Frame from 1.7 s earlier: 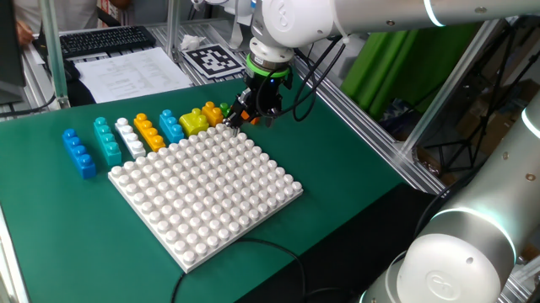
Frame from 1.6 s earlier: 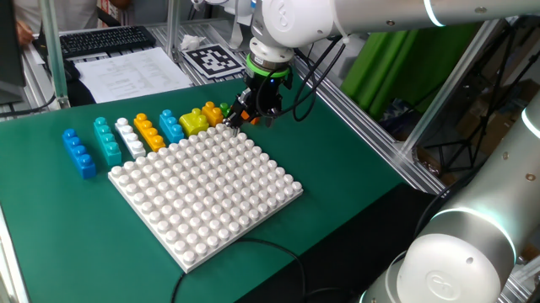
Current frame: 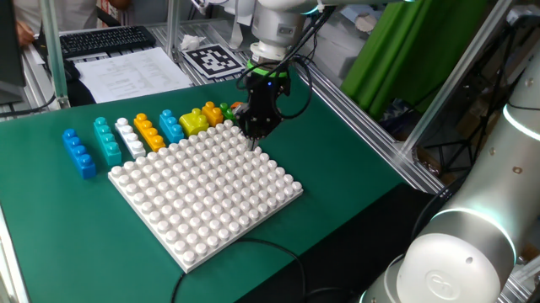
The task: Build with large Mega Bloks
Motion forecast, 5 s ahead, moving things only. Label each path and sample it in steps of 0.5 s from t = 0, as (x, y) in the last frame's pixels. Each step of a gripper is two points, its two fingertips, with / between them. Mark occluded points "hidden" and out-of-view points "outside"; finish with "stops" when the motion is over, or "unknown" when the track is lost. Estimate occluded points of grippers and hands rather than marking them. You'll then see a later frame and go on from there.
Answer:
gripper: (247, 151)/(251, 151) (253, 154)/(253, 154) (282, 144)/(282, 144) (289, 124)/(289, 124) (288, 133)/(288, 133) stops

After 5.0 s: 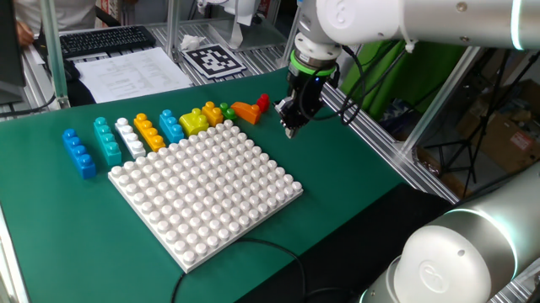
gripper: (289, 135)/(289, 135) (288, 135)/(288, 135) (289, 136)/(289, 136) (289, 136)/(289, 136) (287, 134)/(287, 134) (288, 135)/(288, 135) (288, 135)/(288, 135) (286, 135)/(288, 135) (274, 128)/(288, 126) (271, 105)/(284, 103) (268, 87)/(280, 85)

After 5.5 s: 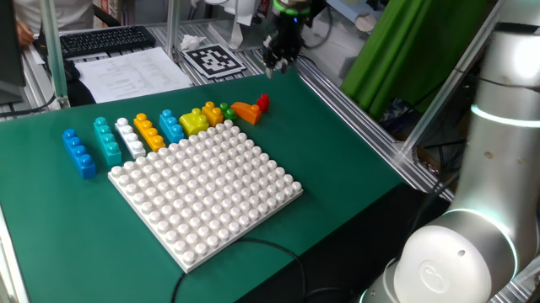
gripper: (270, 78)/(282, 75) (268, 76)/(279, 73) (269, 78)/(279, 74) (268, 84)/(277, 81) (266, 92)/(275, 89) (266, 89)/(274, 86) (267, 90)/(275, 87) (267, 89)/(276, 86) stops

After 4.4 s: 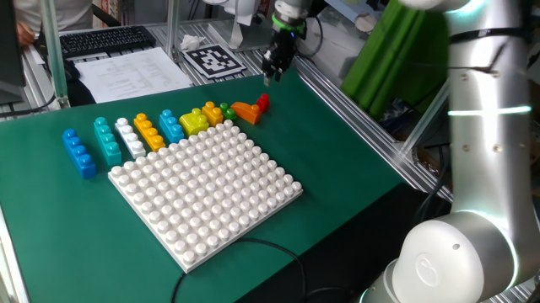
gripper: (268, 86)/(276, 82) (267, 85)/(276, 82) (269, 87)/(277, 83) (264, 89)/(273, 85) (260, 93)/(268, 89) (257, 96)/(265, 92) (257, 100)/(264, 96) (257, 104)/(264, 100) (258, 104)/(265, 101) (261, 101)/(266, 98) (264, 92)/(269, 90)

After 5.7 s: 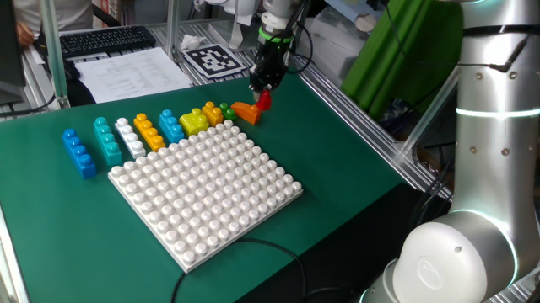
small red block: (264, 100) (261, 113) (250, 122) (246, 126) (244, 128) (242, 131) stops
gripper: (256, 104)/(264, 103) (250, 118)/(258, 117) (241, 125)/(249, 123) (237, 128)/(245, 127) (237, 129)/(244, 127) (235, 132)/(243, 129) (235, 133)/(242, 130) (234, 133)/(242, 131) (231, 134)/(247, 129) (234, 125)/(250, 120) (232, 108)/(247, 103)

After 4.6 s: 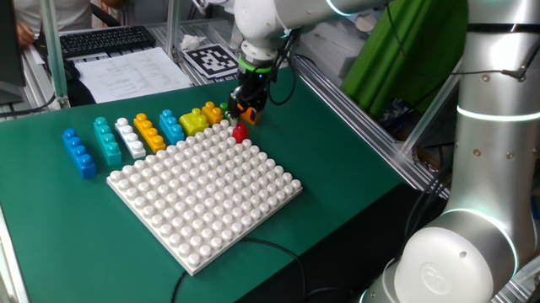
orange curved block: (247, 112) (247, 112) (247, 112) (247, 112) (247, 112) (247, 112) (247, 112) (247, 109) (248, 104) (244, 100) (239, 97)
gripper: (234, 125)/(250, 120) (232, 108)/(247, 103) (236, 108)/(249, 102) (237, 108)/(250, 102) (239, 112)/(252, 106) (239, 114)/(255, 106) (241, 118)/(254, 112) (244, 116)/(251, 113) (245, 109)/(250, 107) (241, 102)/(248, 100) (235, 97)/(243, 95)

